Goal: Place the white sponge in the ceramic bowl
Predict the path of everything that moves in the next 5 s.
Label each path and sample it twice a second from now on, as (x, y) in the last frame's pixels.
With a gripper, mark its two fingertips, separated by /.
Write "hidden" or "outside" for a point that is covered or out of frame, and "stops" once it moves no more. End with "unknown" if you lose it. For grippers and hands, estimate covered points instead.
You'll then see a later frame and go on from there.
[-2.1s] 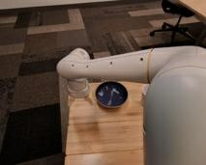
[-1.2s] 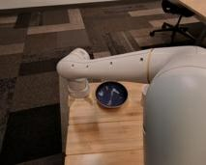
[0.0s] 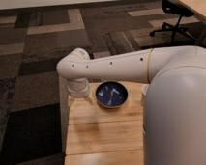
robot's right gripper: (71, 108)/(91, 106) (71, 108)/(91, 106) (71, 108)/(91, 106) (71, 108)/(91, 106) (72, 107)/(92, 105) (84, 100)/(104, 101) (107, 91)/(127, 93) (107, 90)/(127, 93) (123, 87)/(143, 93) (147, 86)/(167, 97) (164, 86)/(185, 98)

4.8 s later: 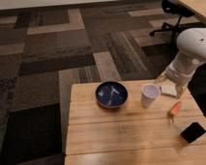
robot's right gripper: (157, 86)/(178, 98) (169, 85)/(190, 97) (169, 85)/(190, 97) (169, 85)/(189, 97) (166, 82)/(182, 94) (161, 79)/(174, 90) (164, 81)/(176, 93) (162, 83)/(174, 94) (162, 85)/(173, 96) (163, 87)/(175, 98) (164, 87)/(175, 98)

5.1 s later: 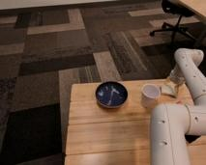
white sponge: (170, 91) (170, 91) (170, 87) (169, 76) (160, 69) (152, 67) (148, 71) (143, 75) (137, 75) (126, 81) (117, 87)
robot's right gripper: (164, 87)/(175, 98) (167, 91)/(171, 95) (170, 86)/(171, 87) (167, 76)/(169, 77) (159, 68)/(160, 69) (146, 73)/(147, 73) (141, 77)/(142, 77) (141, 77)/(143, 77) (134, 76)/(135, 76) (121, 82)/(123, 82) (113, 87)/(115, 86)

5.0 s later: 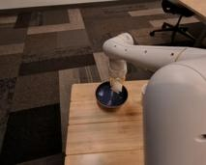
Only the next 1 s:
robot's right gripper: (113, 87)/(115, 86) (107, 88)/(121, 85) (103, 88)/(124, 84)

